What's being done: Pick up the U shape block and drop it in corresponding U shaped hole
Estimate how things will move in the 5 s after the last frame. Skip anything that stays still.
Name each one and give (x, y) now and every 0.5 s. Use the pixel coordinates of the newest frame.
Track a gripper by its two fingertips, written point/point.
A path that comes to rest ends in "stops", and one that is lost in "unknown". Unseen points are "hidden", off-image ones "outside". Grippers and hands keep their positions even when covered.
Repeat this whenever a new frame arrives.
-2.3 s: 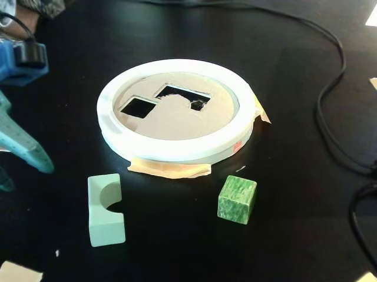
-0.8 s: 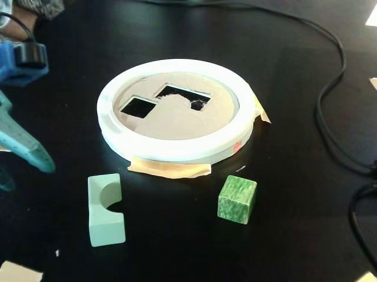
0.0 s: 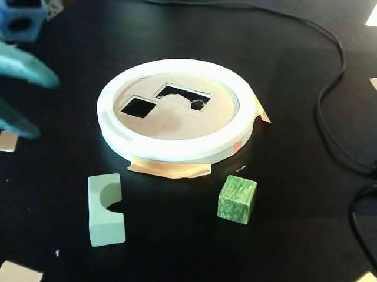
mint green U-shaped block: (106, 210) (106, 210) (106, 210) (106, 210) (106, 210) (106, 210) (97, 212) (89, 214) (87, 214) (102, 148) (117, 83)
gripper: (48, 136)/(68, 97) (68, 148)/(118, 123) (65, 189)/(122, 184) (78, 201)/(135, 200) (73, 210)/(129, 213) (71, 213)/(127, 216) (71, 213)/(89, 214) (71, 213)/(76, 213) (71, 212)/(72, 212) (81, 160)/(81, 160) (110, 52)/(111, 52)

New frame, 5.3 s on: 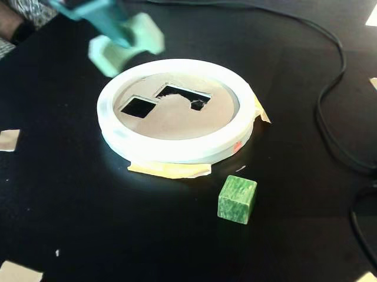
mint green U-shaped block: (126, 43) (166, 71) (180, 79) (181, 88) (181, 93) stops
gripper: (133, 41)/(133, 42) (167, 69)/(167, 69) (178, 77)/(178, 77) (179, 81)/(179, 82) (182, 78)/(178, 105) (173, 43)/(178, 69) (179, 17)/(181, 51) (203, 1)/(209, 38) (191, 44)/(192, 79) (193, 63)/(197, 96) (175, 75)/(178, 106)

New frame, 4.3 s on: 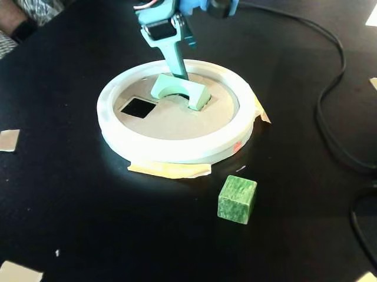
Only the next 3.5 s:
gripper: (187, 55)/(189, 89) (188, 71)/(193, 104) (167, 60)/(172, 89) (168, 27)/(188, 52) (192, 45)/(250, 34) (42, 35)/outside outside outside/(28, 145)

